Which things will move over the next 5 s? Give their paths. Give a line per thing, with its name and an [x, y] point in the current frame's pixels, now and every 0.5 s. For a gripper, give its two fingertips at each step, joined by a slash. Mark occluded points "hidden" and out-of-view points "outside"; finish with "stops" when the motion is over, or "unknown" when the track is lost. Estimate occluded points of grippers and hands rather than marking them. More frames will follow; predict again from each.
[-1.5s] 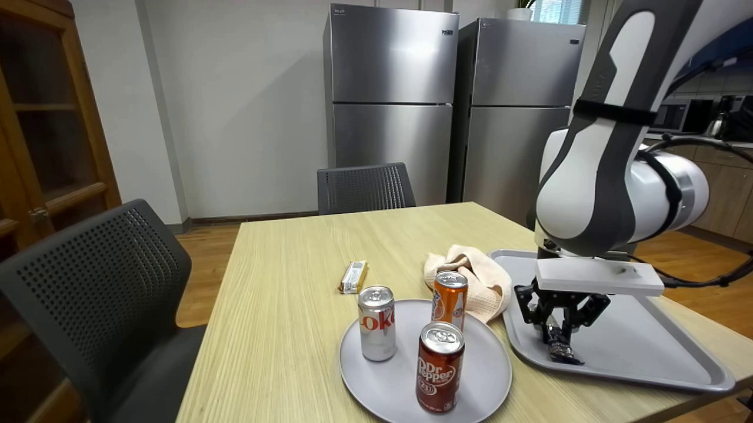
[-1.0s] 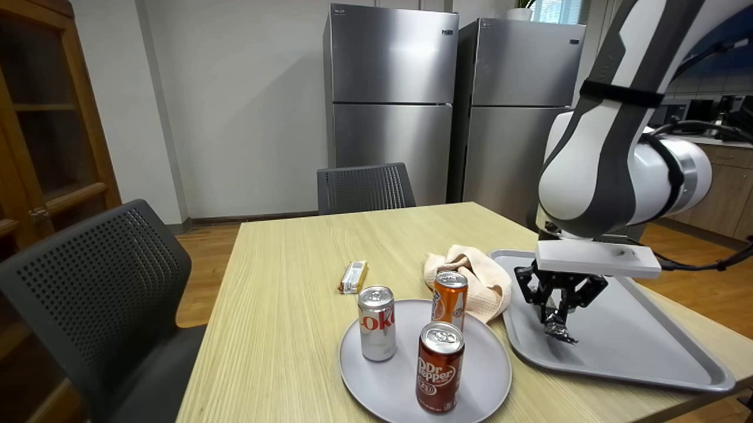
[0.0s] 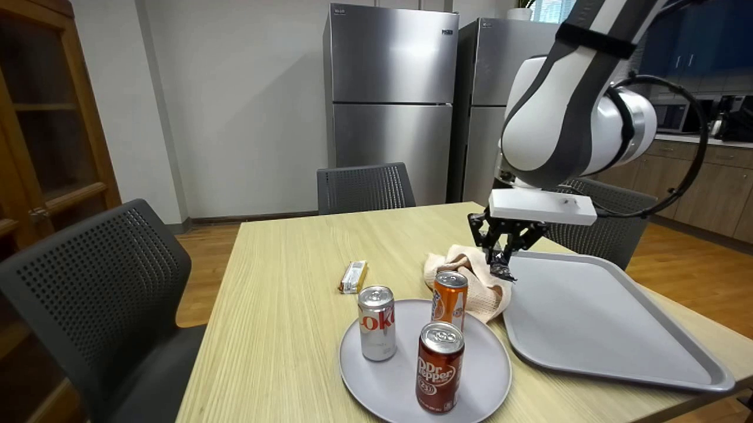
dark wrapped snack bar: [500, 263] [460, 247] [420, 231] [407, 238] [394, 244] [387, 252] [390, 265] [392, 277] stops
gripper: [503, 263]/[489, 262] [461, 240]/[447, 240] [426, 231]/[413, 231] [398, 230]/[386, 231] [391, 242]/[379, 244] [396, 257]/[384, 259] [400, 267]/[388, 269] [407, 262]/[380, 267] [411, 249]/[374, 256] [422, 241]/[384, 247] [440, 233]/[399, 240]

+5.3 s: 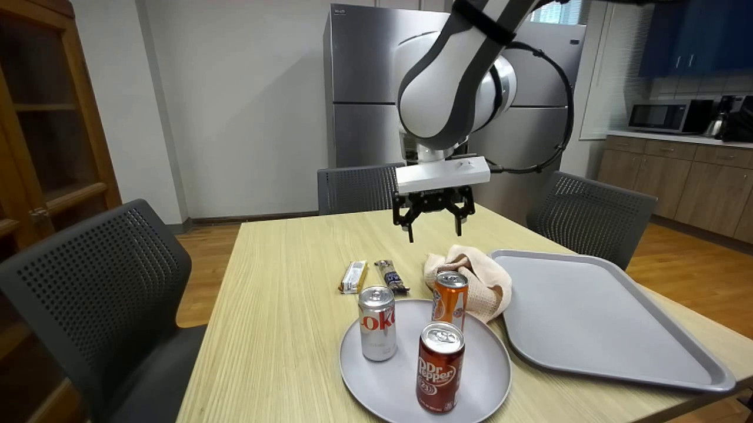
gripper: [456, 233]/[413, 241] [473, 236]/[430, 245] [472, 238]/[429, 247] [467, 241]/[423, 250] [453, 246]/[409, 255] [454, 254]/[409, 262] [462, 265]/[416, 273] [469, 279]/[424, 286] [473, 288]/[427, 295] [469, 294]/[432, 300] [463, 290]/[432, 295]

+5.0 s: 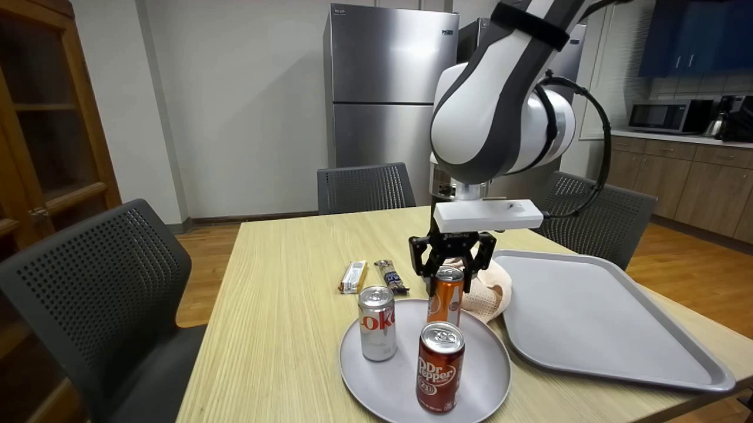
orange soda can: [445, 301] [447, 267] [480, 245] [517, 239] [553, 237] [574, 244] [580, 252] [578, 255] stops
gripper: [463, 290]/[432, 295] [464, 258]/[434, 261] [495, 236]/[469, 239] [534, 229]/[508, 232] [570, 229]/[545, 232] [592, 236]/[566, 238] [597, 245]/[571, 248] [596, 249]/[567, 253] [594, 221]/[556, 225] [574, 203]/[538, 208] [533, 202]/[499, 210]

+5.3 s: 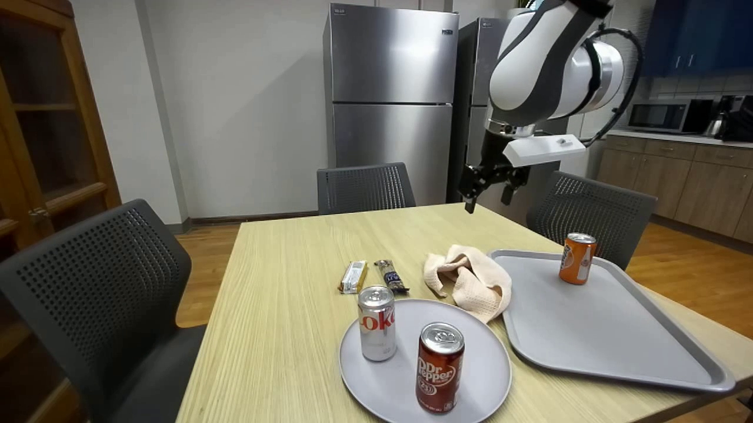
silver Diet Coke can: [376, 323] [376, 323] [376, 323] [376, 323] [376, 323] [376, 323] [376, 323] [376, 323] [376, 322] [381, 302] [400, 264]
gripper: [504, 203]/[472, 212] [460, 204]/[428, 215] [417, 211]/[384, 225] [378, 223]/[341, 242] [375, 253]/[338, 277] [389, 285]/[354, 313] [393, 297]/[359, 326] [390, 300]/[355, 328] [382, 309]/[359, 327] [386, 288]/[364, 304] [406, 251]/[384, 263]

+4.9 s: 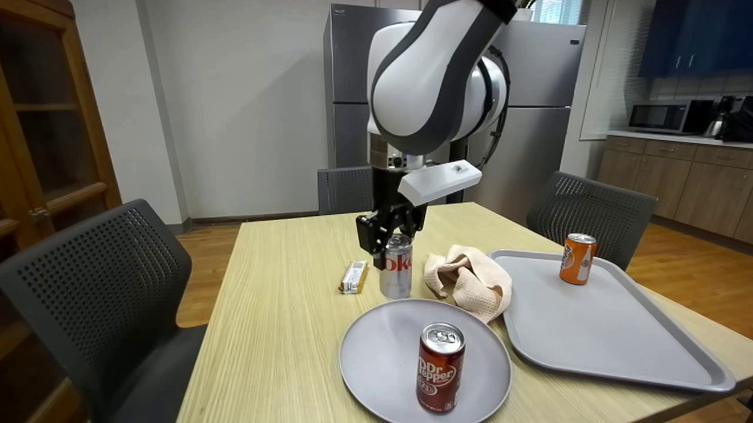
silver Diet Coke can: [395, 267] [429, 248] [465, 245] [498, 247] [520, 252] [531, 263] [540, 275] stops
gripper: [402, 254]/[380, 267] [435, 236]/[415, 247] [472, 233]/[452, 242] [505, 237]/[486, 246] [527, 243]/[508, 251] [541, 251]/[523, 259] [546, 265]/[527, 273] [548, 250]/[520, 261] [531, 227]/[503, 238] [498, 219]/[472, 232] [460, 216]/[433, 231]

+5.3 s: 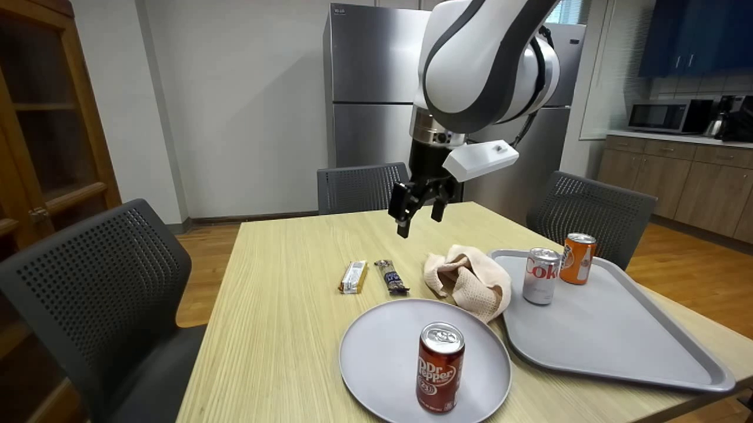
gripper: [434, 220]/[405, 236] [407, 230]/[374, 249] [394, 246]/[357, 269] [417, 271]/[380, 300] [449, 301]/[413, 338] [460, 310]/[424, 348] [463, 317]/[427, 356] [468, 332]/[433, 373] [462, 337]/[427, 378] [460, 338]/[426, 375] [454, 345]/[431, 371]

